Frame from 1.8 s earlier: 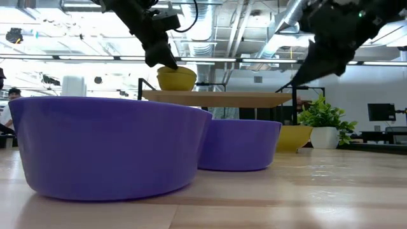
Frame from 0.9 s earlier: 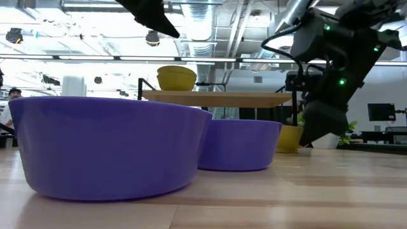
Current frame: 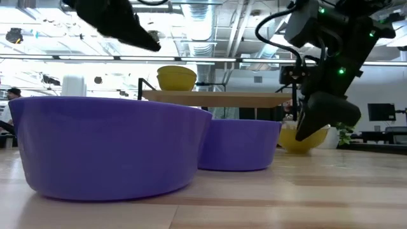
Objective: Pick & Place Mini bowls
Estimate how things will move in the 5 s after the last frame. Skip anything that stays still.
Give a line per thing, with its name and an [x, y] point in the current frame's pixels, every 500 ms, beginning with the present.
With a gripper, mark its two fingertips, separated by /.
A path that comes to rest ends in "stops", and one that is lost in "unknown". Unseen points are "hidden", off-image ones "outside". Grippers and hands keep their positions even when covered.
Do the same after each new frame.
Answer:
yellow bowl: [301, 138] [286, 127] [271, 87] [264, 57] [259, 41] [250, 34] [241, 30] [236, 28] [234, 27] [229, 30] [229, 32]
robot's left gripper: [161, 48]/[160, 47] [153, 65]/[149, 64] [160, 62]/[151, 64] [193, 61]/[184, 70] [208, 31]/[196, 36] [210, 29]/[198, 33] [207, 19]/[192, 19] [205, 20]/[196, 20] [200, 12]/[196, 12] [197, 15]/[196, 15] [201, 14]/[201, 14]
robot's right gripper: [297, 138]/[297, 137] [286, 118]/[286, 118] [274, 71]/[274, 71] [277, 33]/[277, 33] [281, 11]/[281, 11] outside outside outside outside outside outside

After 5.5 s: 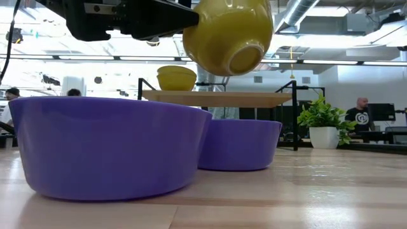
yellow bowl: [228, 34] [228, 36] [228, 39] [202, 13] [188, 21] [175, 43] [173, 63] [174, 67] stops
robot's left gripper: [200, 16]/[200, 16] [202, 21]/[202, 21] [208, 24]/[208, 24] outside [182, 5]/[182, 5] [174, 39]/[174, 39] [174, 59]/[174, 59] [175, 59]/[175, 60] [175, 57]/[176, 60] [177, 48]/[180, 51] [166, 31]/[168, 29]
robot's right gripper: outside outside [296, 6]/[296, 6] [302, 15]/[302, 15] [278, 48]/[278, 48] [263, 72]/[263, 72] [263, 72]/[263, 72] [263, 72]/[263, 72] [263, 72]/[263, 72] [263, 72]/[263, 72] [266, 77]/[266, 77]

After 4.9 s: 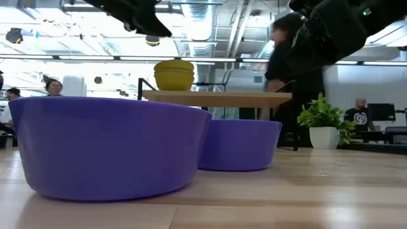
purple bowl: [235, 144] [235, 144] [235, 144] [235, 144] [235, 145] [237, 145] [245, 140] [251, 105] [246, 71] [236, 51] [226, 31]
robot's left gripper: [168, 33]/[171, 33] [147, 30]/[144, 21] [138, 52]/[133, 43] [134, 72]/[126, 64] [135, 71]/[127, 63] [136, 69]/[128, 60] [136, 69]/[128, 59] [136, 68]/[129, 59] [137, 67]/[129, 58] stops
robot's right gripper: [266, 77]/[266, 77] [253, 79]/[254, 80] [245, 64]/[244, 65] [240, 77]/[237, 80] [225, 110]/[225, 112] [226, 126]/[225, 127] [230, 133]/[229, 133] [235, 122]/[235, 122] [236, 52]/[236, 52] [224, 23]/[224, 23] [224, 38]/[224, 38]

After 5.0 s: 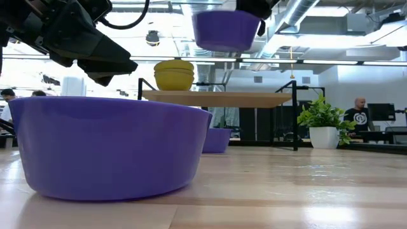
purple bowl: [226, 31] [233, 50] [239, 70] [244, 83] [241, 87] stops
robot's right gripper: [224, 38]/[224, 38] [228, 56]/[228, 56] [241, 73]/[241, 73] [252, 83]/[252, 83] [249, 94]/[250, 94] [249, 81]/[254, 83] [251, 40]/[254, 44] [268, 31]/[270, 36] [272, 41]/[272, 45] [272, 53]/[271, 57] [272, 67]/[270, 70]

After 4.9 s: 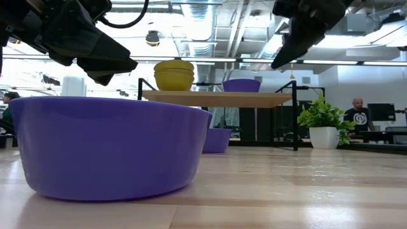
robot's right gripper: [275, 64]/[273, 68] [265, 74]/[263, 78] [258, 67]/[258, 72] [258, 67]/[257, 72] [253, 60]/[253, 66] [242, 84]/[242, 88] [227, 99]/[228, 101] [227, 100]/[227, 102] [228, 103]/[226, 102] [218, 115]/[218, 111] [207, 125]/[206, 119]

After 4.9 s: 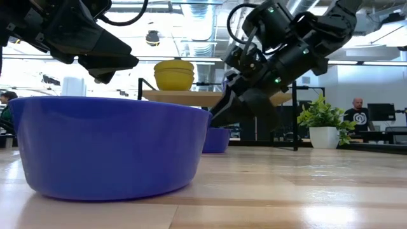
purple bowl: [209, 141] [209, 141] [209, 141] [209, 140] [213, 129] [218, 110] [224, 91] [232, 54] [238, 42] [239, 64] [241, 77]
robot's right gripper: [209, 124]/[207, 118] [212, 131]/[211, 126] [216, 137]/[214, 132] [216, 137]/[215, 132] [215, 134]/[215, 134] [216, 134]/[216, 134] [224, 97]/[224, 97] [241, 32]/[241, 32] [234, 32]/[234, 32] [229, 57]/[229, 57] [233, 73]/[233, 73]

